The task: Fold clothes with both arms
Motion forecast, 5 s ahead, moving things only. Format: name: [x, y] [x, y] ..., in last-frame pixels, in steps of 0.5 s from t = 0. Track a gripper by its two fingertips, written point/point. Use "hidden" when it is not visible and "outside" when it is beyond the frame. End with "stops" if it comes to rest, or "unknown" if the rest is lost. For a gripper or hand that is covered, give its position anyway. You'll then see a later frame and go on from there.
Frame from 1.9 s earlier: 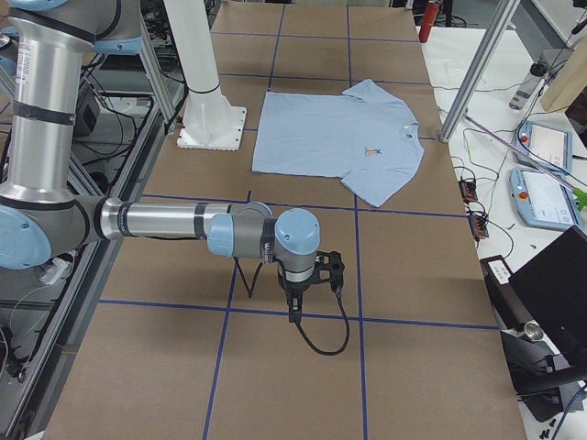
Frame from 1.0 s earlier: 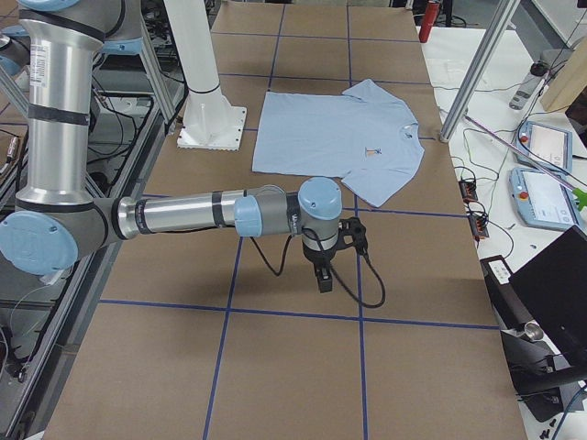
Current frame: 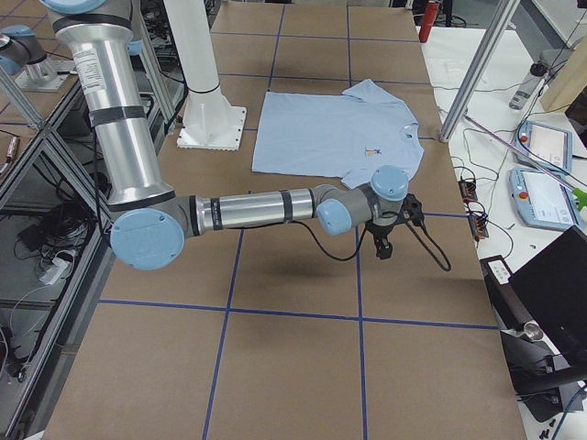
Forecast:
robot's right gripper: [369, 230]/[379, 256] [382, 188]/[387, 211] [377, 187]/[381, 207] [372, 195]/[375, 211] [371, 199]/[374, 212] [373, 203]/[374, 209] [376, 199]/[376, 199] [379, 174]/[379, 174] [375, 152]/[375, 152] [376, 151]/[376, 151] [376, 139]/[376, 148]

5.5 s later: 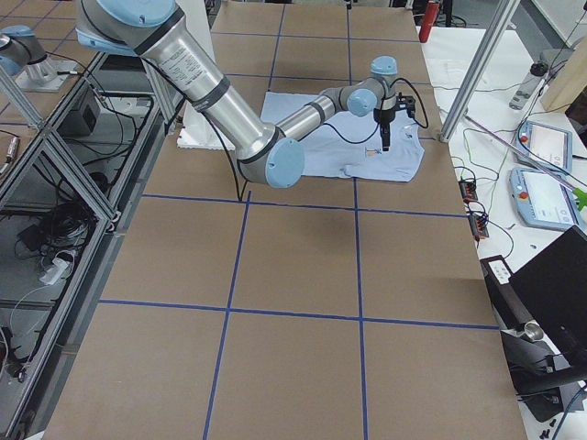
robot's left gripper: [355, 5]/[350, 12] [365, 29]/[364, 36] [372, 56]/[372, 62] [367, 70]/[368, 76] [366, 78]/[367, 83] [368, 80]/[369, 85] [368, 82]/[369, 85] [371, 84]/[371, 84] [373, 96]/[373, 96] [370, 110]/[370, 110] [368, 110]/[369, 113]
robot's right gripper: [384, 136]/[386, 152] [400, 164]/[408, 183] [401, 172]/[410, 191] stops

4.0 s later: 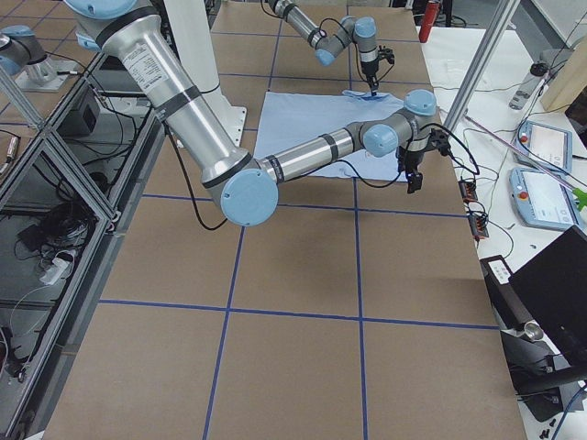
robot's left gripper: [373, 96]/[373, 96] [370, 110]/[370, 110] [368, 110]/[369, 113] [356, 95]/[356, 103] [336, 80]/[335, 87] [307, 74]/[307, 79] [280, 87]/[281, 90] [271, 92]/[272, 95] stops
robot's right gripper: [400, 172]/[410, 192] [400, 173]/[409, 192] [400, 173]/[409, 192] [386, 163]/[393, 182] [338, 149]/[338, 169] [286, 137]/[281, 156] [266, 139]/[259, 159] stops

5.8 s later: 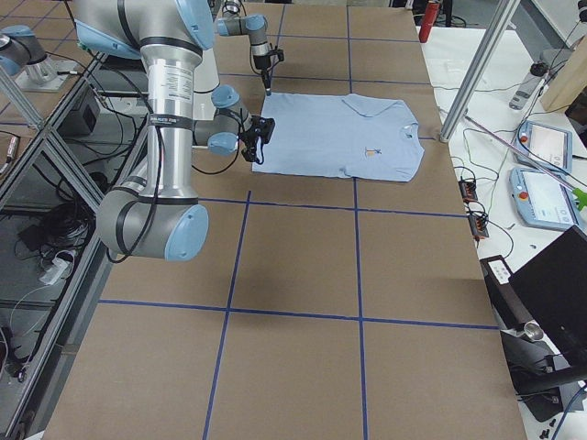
robot's left gripper: [269, 95]/[269, 97] [269, 95]/[269, 95] [268, 95]/[268, 95] [267, 95]/[267, 95] [267, 95]/[267, 95] [267, 94]/[267, 94] [253, 80]/[253, 80] [251, 56]/[251, 56] [293, 51]/[293, 51] [324, 54]/[324, 54] [342, 67]/[342, 67]
robot's right gripper: [265, 141]/[258, 161] [260, 145]/[251, 163] [259, 156]/[247, 173] [259, 163]/[249, 177] [257, 166]/[252, 173] [255, 167]/[255, 167] [251, 151]/[251, 151] [252, 133]/[251, 133] [290, 123]/[290, 123] [328, 123]/[328, 123] [352, 131]/[352, 131]

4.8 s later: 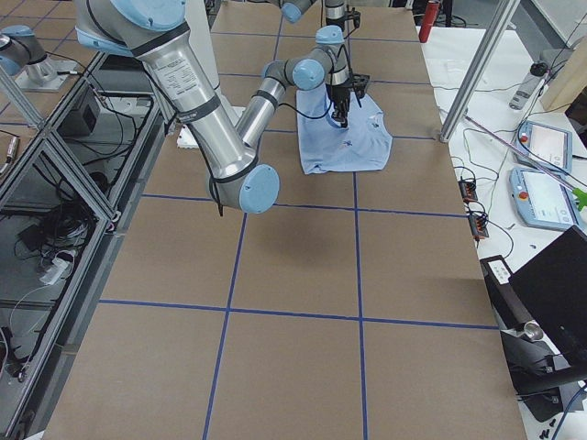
robot's left gripper: [336, 62]/[336, 62] [349, 74]/[349, 74] [358, 85]/[358, 86] [360, 87]/[360, 88] [352, 78]/[352, 83] [323, 71]/[322, 78] [306, 82]/[306, 89] [302, 88]/[302, 93] [301, 90]/[301, 95] [301, 93]/[301, 93] [309, 87]/[309, 87]
robot's right gripper: [344, 127]/[344, 127] [363, 139]/[363, 139] [370, 152]/[370, 152] [372, 156]/[372, 156] [377, 146]/[374, 158] [378, 142]/[375, 158] stops

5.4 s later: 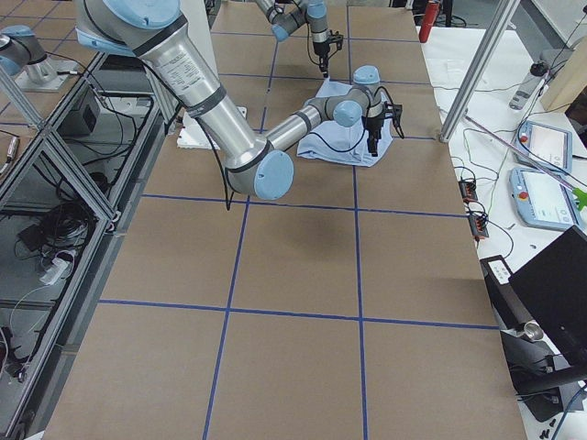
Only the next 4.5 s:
light blue t-shirt: [347, 125] [354, 118] [362, 111] [368, 106] stops
robot's left gripper: [326, 78]/[326, 78] [357, 69]/[357, 69] [386, 67]/[386, 67] [391, 57]/[390, 63] [385, 52]/[381, 63] stops
robot's right gripper: [378, 140]/[375, 156] [378, 140]/[375, 156] [378, 139]/[375, 155] [373, 136]/[370, 152] [362, 123]/[358, 138] [352, 125]/[349, 136] [349, 130]/[347, 139] stops

